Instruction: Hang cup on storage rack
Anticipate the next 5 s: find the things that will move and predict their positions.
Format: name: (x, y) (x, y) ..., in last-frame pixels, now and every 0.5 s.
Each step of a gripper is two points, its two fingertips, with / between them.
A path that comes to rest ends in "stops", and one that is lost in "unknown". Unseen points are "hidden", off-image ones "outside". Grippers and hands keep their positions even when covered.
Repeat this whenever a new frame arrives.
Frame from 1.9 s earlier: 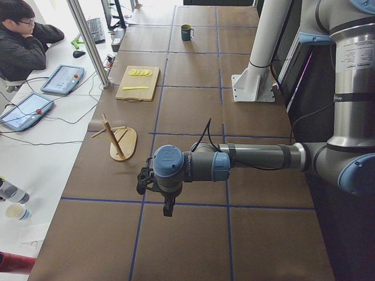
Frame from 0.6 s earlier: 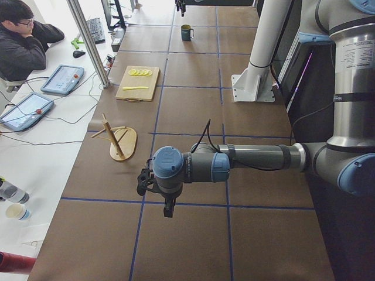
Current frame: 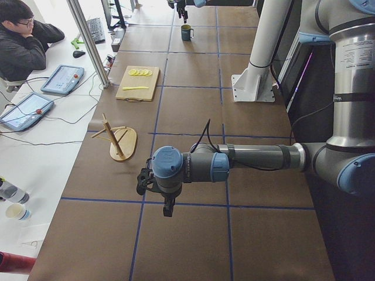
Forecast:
dark teal cup: (186, 33) (186, 33) (186, 33) (186, 33) (185, 33) (183, 38) (180, 43) (184, 59) (187, 74) (188, 80) (188, 81)
robot's right gripper: (186, 24)/(181, 19) (187, 27)/(183, 23) (187, 31)/(182, 27) (186, 32)/(183, 29) (184, 30)/(183, 30) (179, 24)/(179, 24) (180, 36)/(180, 36) (186, 56)/(186, 56) (189, 71)/(189, 70) (189, 76)/(189, 76) (189, 78)/(190, 75)

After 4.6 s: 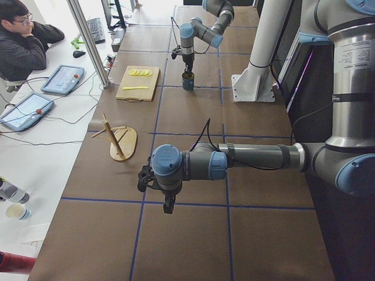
robot's left gripper: (171, 208)/(175, 186) (171, 208)/(175, 186) (170, 207)/(175, 186) (163, 202)/(169, 181) (155, 196)/(164, 176) (149, 183)/(161, 166) (149, 137)/(163, 128) (164, 111)/(178, 104) (177, 95)/(191, 91) (187, 91)/(200, 88) (189, 89)/(201, 86)
robot's right gripper: (189, 76)/(190, 76) (189, 78)/(191, 74) (182, 69)/(185, 62) (170, 48)/(173, 42) (170, 25)/(170, 19) (182, 12)/(179, 6) (188, 8)/(186, 3) stops

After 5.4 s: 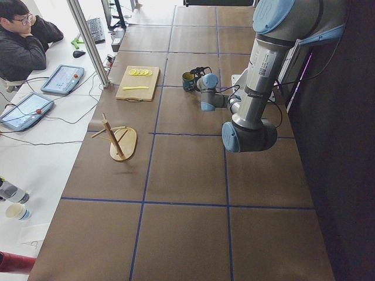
dark teal cup: (188, 81) (188, 79) (188, 78) (188, 76) (173, 74) (158, 73) (143, 72) (131, 77) (119, 84) (107, 91) (106, 97)
robot's left gripper: (189, 90)/(200, 87) (189, 89)/(198, 86) (191, 88)/(195, 87) (191, 84)/(194, 83) (188, 76)/(190, 74) (176, 71)/(176, 68) (155, 68)/(153, 65) (135, 67)/(132, 65) (119, 72)/(115, 70) (112, 84)/(108, 82) (111, 91)/(108, 89)

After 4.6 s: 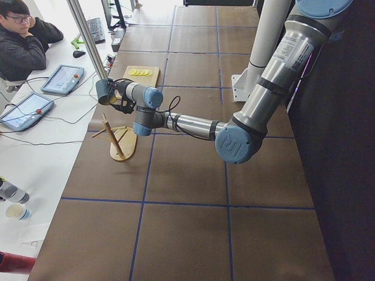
dark teal cup: (105, 92) (106, 98) (107, 105) (107, 108) (108, 111) (111, 114) (112, 117) stops
robot's left gripper: (111, 85)/(108, 84) (111, 92)/(108, 91) (113, 99)/(109, 98) (113, 101)/(109, 100) (114, 103)/(110, 102) (116, 108)/(113, 107) (119, 112)/(116, 111) (123, 114)/(115, 112) (131, 109)/(115, 104) (141, 94)/(126, 85) (149, 88)/(140, 71)

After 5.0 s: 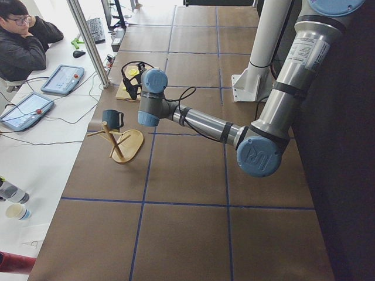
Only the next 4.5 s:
robot's left gripper: (149, 88)/(140, 71) (145, 101)/(145, 82) (140, 129)/(147, 112) (135, 144)/(147, 133) (145, 162)/(157, 151) (167, 198)/(172, 179) (181, 202)/(183, 181) stops

